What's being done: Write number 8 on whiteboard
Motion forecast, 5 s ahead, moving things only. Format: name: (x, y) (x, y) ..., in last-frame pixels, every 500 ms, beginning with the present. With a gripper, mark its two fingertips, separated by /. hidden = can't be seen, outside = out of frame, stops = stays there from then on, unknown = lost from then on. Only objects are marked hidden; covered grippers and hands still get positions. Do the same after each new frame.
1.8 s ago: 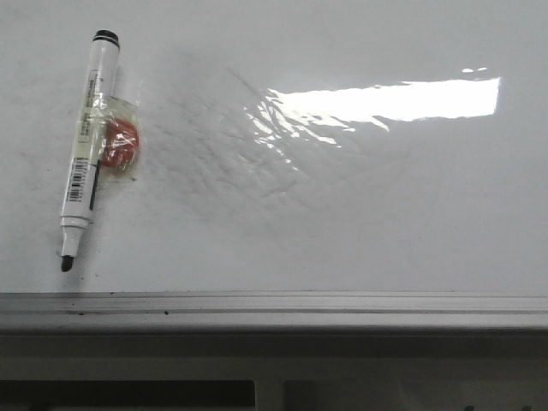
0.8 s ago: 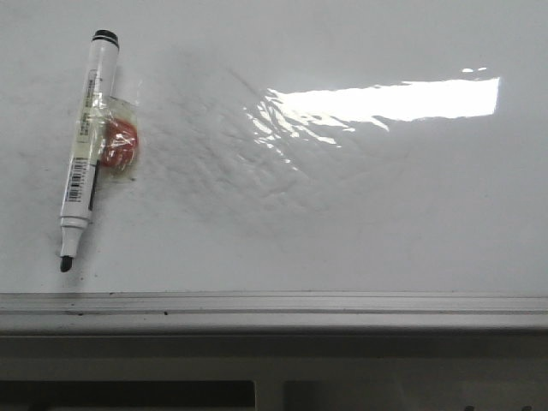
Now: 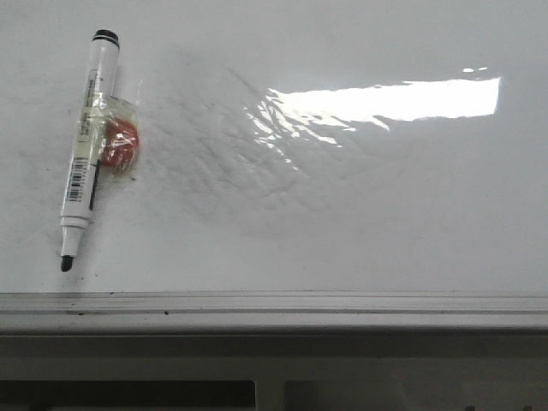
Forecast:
white marker with taped red magnet: (94, 146) (94, 146) (94, 146) (94, 146) (104, 143) (140, 124) (171, 104) (191, 92) (229, 86) (294, 9) (366, 30)
left black gripper: outside outside outside (74, 155)/(42, 145) (109, 189)/(84, 177) (132, 186)/(107, 165) (158, 178)/(130, 148) (176, 175)/(149, 137) (140, 155)/(115, 110) (25, 37)/(8, 22) (16, 36)/(2, 22)
right black gripper: outside outside outside outside outside (497, 86)/(527, 96) (374, 70)/(413, 80) (170, 45)/(224, 53) (208, 36)/(264, 43) outside outside

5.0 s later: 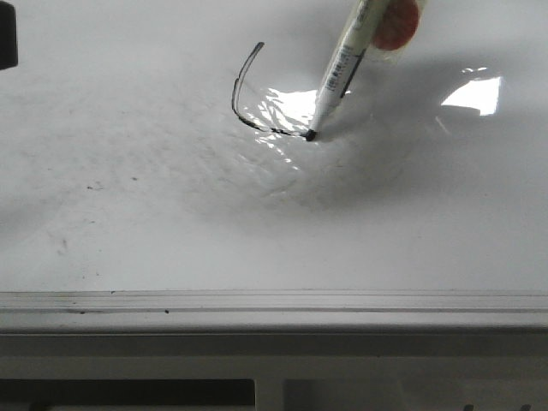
white marker with taped red magnet: (366, 30) (308, 18) (250, 7) (190, 74) (178, 83) (145, 115) (125, 134) stops
left black gripper: (16, 36)/(2, 22) (31, 52)/(10, 29) (46, 69)/(18, 36) (161, 130)/(128, 99) (177, 151)/(146, 124) (152, 169)/(122, 154) (136, 177)/(104, 176) (143, 161)/(97, 176) (152, 141)/(96, 168) outside outside
right black gripper: outside outside outside (163, 21)/(216, 24) (146, 28)/(202, 33) (154, 16)/(229, 28) (164, 13)/(249, 28) (182, 15)/(258, 27) (200, 9)/(261, 19) outside outside

